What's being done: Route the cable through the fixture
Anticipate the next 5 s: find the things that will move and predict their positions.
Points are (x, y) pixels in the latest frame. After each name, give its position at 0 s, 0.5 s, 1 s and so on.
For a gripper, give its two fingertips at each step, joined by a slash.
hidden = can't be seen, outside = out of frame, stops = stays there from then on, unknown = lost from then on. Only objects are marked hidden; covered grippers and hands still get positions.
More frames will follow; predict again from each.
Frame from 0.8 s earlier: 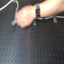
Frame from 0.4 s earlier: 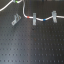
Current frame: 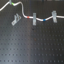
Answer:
white cable with colored bands: (28, 17) (28, 17) (29, 17) (29, 16) (29, 16) (30, 15) stops
robot gripper: (11, 5)/(12, 4) (12, 7)/(14, 6) (14, 9)/(15, 8) (14, 10)/(16, 9) (15, 12)/(16, 11) (15, 13)/(17, 12) (15, 13)/(17, 12) (15, 13)/(17, 12) (15, 13)/(17, 13) (16, 15)/(17, 15) (16, 16)/(17, 15)

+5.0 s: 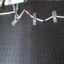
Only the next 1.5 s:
white cable with colored bands: (30, 15) (30, 15) (30, 16) (31, 18)
robot gripper: (16, 16)/(17, 15) (13, 15)/(15, 15) (11, 14)/(13, 14) (9, 13)/(11, 13)

